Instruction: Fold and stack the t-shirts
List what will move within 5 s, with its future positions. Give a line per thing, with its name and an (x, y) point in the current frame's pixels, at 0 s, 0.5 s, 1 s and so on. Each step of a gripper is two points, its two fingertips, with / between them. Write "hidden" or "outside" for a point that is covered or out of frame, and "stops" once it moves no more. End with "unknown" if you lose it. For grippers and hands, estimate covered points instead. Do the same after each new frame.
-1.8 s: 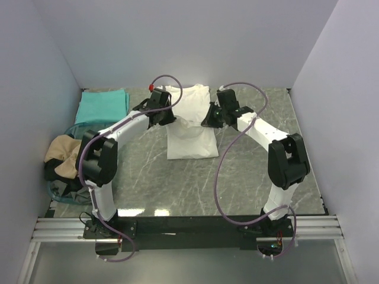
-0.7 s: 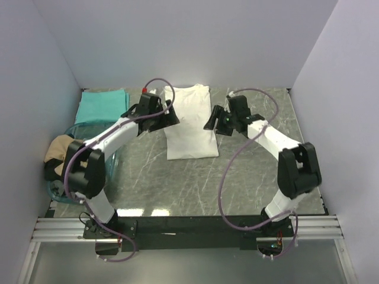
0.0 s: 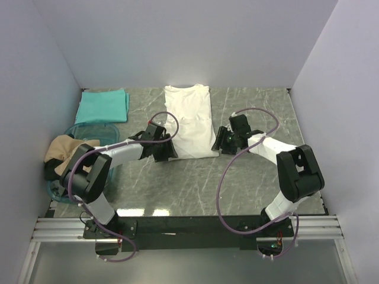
white t-shirt: (190, 122) (192, 125) (193, 127) (194, 144) (194, 146) (194, 137) (193, 129) (191, 126) stops
robot's left gripper: (168, 159)/(177, 156) (172, 159)/(173, 158) (174, 164)/(174, 164) (172, 192)/(172, 192) (175, 180)/(175, 180) (170, 131)/(170, 131) (167, 109)/(167, 109) (165, 104)/(165, 104) (160, 105)/(175, 98) (161, 121)/(175, 114) (168, 134)/(181, 129)
robot's right gripper: (212, 149)/(221, 152) (212, 152)/(220, 154) (217, 161)/(217, 161) (222, 185)/(222, 185) (223, 170)/(223, 170) (219, 131)/(219, 131) (214, 112)/(214, 112) (209, 103)/(209, 103) (205, 100)/(212, 104) (205, 109)/(215, 111) (199, 129)/(209, 129)

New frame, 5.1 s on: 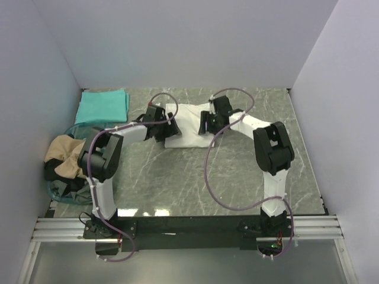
white t-shirt: (191, 125) (191, 149) (191, 167) stops
robot's left gripper: (168, 139)/(181, 133) (169, 175)/(182, 171) (158, 181)/(177, 176) (157, 156)/(172, 150) (166, 150)/(168, 149) (165, 144)/(165, 144) (166, 147)/(166, 147) (160, 145)/(174, 140) (161, 144)/(172, 140) (167, 144)/(171, 143) (170, 139)/(170, 139)
robot's right gripper: (199, 134)/(209, 134) (196, 173)/(207, 173) (205, 168)/(219, 168) (206, 157)/(219, 156) (208, 161)/(208, 161) (204, 156)/(204, 156) (212, 163)/(212, 163) (216, 154)/(222, 157) (208, 144)/(213, 145) (212, 147)/(214, 147) (215, 145)/(215, 145)

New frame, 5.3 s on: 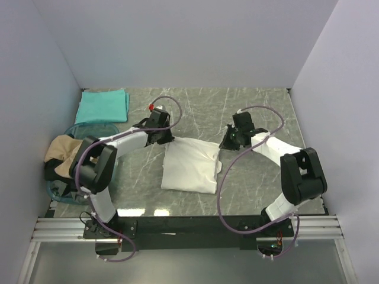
white t-shirt: (191, 165) (191, 164) (191, 164) (193, 165) (189, 161) (167, 143) (134, 111) (114, 102) (108, 98) (106, 101) (103, 102)
robot's left gripper: (172, 140)/(172, 140) (168, 141)/(180, 138) (162, 149)/(179, 145) (171, 156)/(186, 154) (180, 153)/(181, 153) (153, 131)/(153, 131) (121, 91)/(122, 91) (111, 80)/(112, 80) (100, 75)/(101, 75) (84, 86)/(95, 88) (80, 76)/(99, 75)
robot's right gripper: (220, 147)/(220, 147) (218, 147)/(222, 149) (224, 138)/(233, 141) (232, 145)/(245, 149) (239, 146)/(252, 150) (237, 148)/(250, 152) (233, 153)/(246, 156) (233, 151)/(246, 154) (233, 152)/(246, 155) (235, 154)/(248, 158) (237, 151)/(250, 155)

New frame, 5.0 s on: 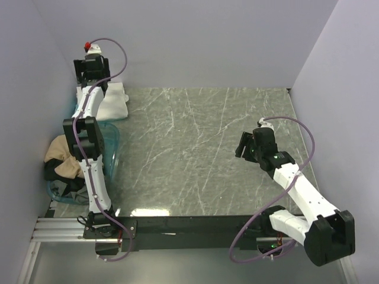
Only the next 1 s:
robot's left gripper: (81, 76)/(101, 74) (124, 99)/(143, 91) (138, 151)/(156, 145)

